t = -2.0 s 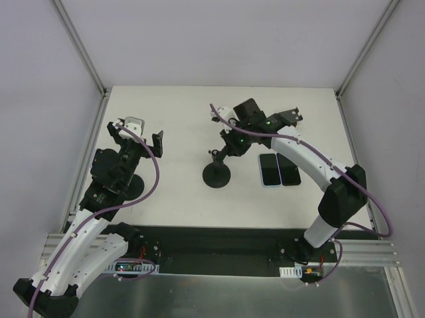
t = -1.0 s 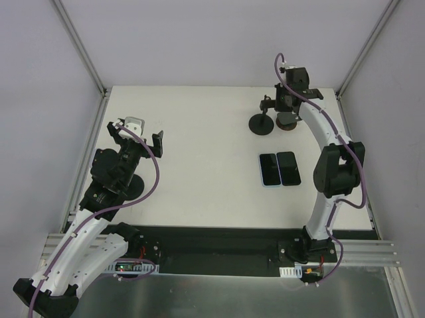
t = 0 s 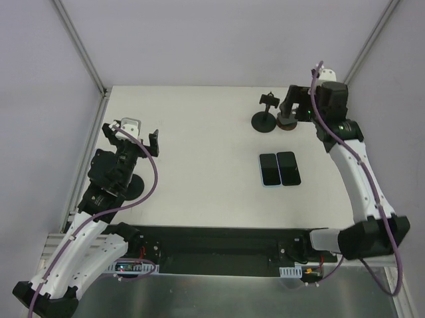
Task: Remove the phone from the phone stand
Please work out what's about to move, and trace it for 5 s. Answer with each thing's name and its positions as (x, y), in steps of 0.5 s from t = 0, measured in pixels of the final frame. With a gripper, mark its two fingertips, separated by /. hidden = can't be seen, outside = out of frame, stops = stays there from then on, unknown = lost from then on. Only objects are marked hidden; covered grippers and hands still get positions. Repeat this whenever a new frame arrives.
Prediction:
black round-base phone stand: (127, 182) (127, 182) (127, 182) (127, 182) (128, 181) (142, 180) (182, 180) (202, 178) stops
phone in lavender case: hidden (115, 166) (115, 166) (115, 166) (117, 164) (133, 164) (177, 163) (199, 161) stops
robot's left gripper: (128, 121)/(157, 128) (107, 123)/(136, 123) (71, 145)/(97, 132) (83, 152)/(103, 138) (98, 144)/(107, 139) (118, 140)/(126, 137) (182, 136)/(190, 136) (200, 134)/(211, 134) (157, 115)/(177, 113) (131, 140)/(155, 141) (125, 143)/(150, 143)
robot's right gripper: (281, 106)/(306, 107) (264, 146)/(285, 143) (253, 163)/(270, 158) (249, 173)/(265, 164) (248, 174)/(264, 165) (248, 174)/(264, 165) (248, 174)/(264, 165) (249, 176)/(265, 167) (244, 170)/(261, 161) (204, 155)/(221, 141) (182, 151)/(201, 136)

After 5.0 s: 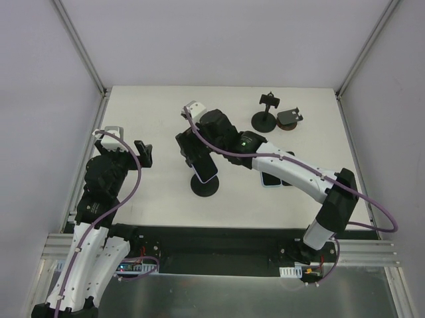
phone in lavender case: (201, 161) (201, 161) (205, 162) (209, 163) (211, 163) (211, 164) (211, 162) (210, 165) (208, 165) stops
robot's left gripper: (126, 143)/(151, 144) (135, 144)/(158, 147) (161, 147)/(179, 157) (184, 157)/(196, 169) (189, 161)/(200, 169) (194, 157)/(202, 164) (200, 161)/(201, 161) (198, 162)/(199, 164) (194, 165)/(196, 166) stops
robot's right gripper: (183, 151)/(201, 136) (185, 157)/(203, 142) (189, 157)/(205, 144) (196, 156)/(212, 144) (196, 158)/(211, 146) (196, 157)/(212, 146) (196, 156)/(212, 145) (198, 159)/(212, 148) (202, 161)/(211, 150) (197, 163)/(211, 149) (193, 163)/(209, 148)

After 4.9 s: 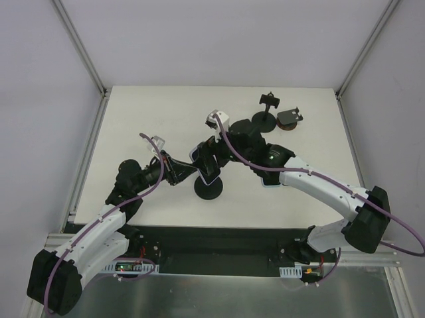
black round-base phone stand: (207, 180) (207, 180) (207, 180) (207, 180) (204, 180) (200, 175) (190, 163) (187, 160) stops
phone in lavender case: (205, 164) (205, 163) (205, 163) (205, 163) (205, 169) (211, 173) (235, 168) (252, 180) (250, 178) (250, 173) (250, 171)
robot's left gripper: (193, 165)/(195, 166) (193, 164)/(195, 165) (193, 164)/(195, 165) (193, 164)/(194, 165) (190, 164)/(191, 165) (188, 161)/(189, 162) (177, 146)/(179, 146) (155, 135)/(174, 138) (133, 135)/(157, 139) stops
robot's right gripper: (193, 164)/(210, 148) (192, 162)/(209, 147) (189, 162)/(207, 147) (192, 158)/(204, 147) (194, 164)/(205, 150) (197, 170)/(205, 158) (227, 154)/(241, 147) (242, 171)/(257, 167) (240, 168)/(256, 165) (241, 162)/(257, 161) (240, 161)/(257, 160)

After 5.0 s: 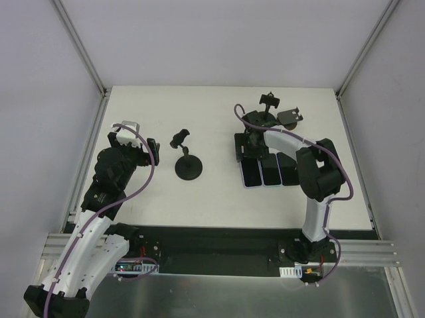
black round-base phone stand: (187, 160) (187, 160) (187, 160) (187, 160) (187, 160) (187, 160) (195, 153) (217, 138) (244, 127) stops
robot's left gripper: (135, 138)/(158, 142) (135, 138)/(159, 142) (136, 139)/(160, 143) (136, 139)/(160, 144) (136, 140)/(160, 144) (136, 140)/(160, 144) (136, 139)/(160, 144) (136, 139)/(160, 144) (136, 139)/(159, 144) (134, 139)/(158, 144) (121, 139)/(149, 143)
robot's right gripper: (240, 160)/(257, 159) (232, 149)/(251, 147) (216, 165)/(234, 162) (224, 162)/(242, 160) (206, 154)/(220, 145) (181, 158)/(192, 146) (188, 147)/(190, 145) (225, 128)/(227, 127) (246, 121)/(255, 120) (246, 116)/(268, 114) (301, 134)/(329, 138)

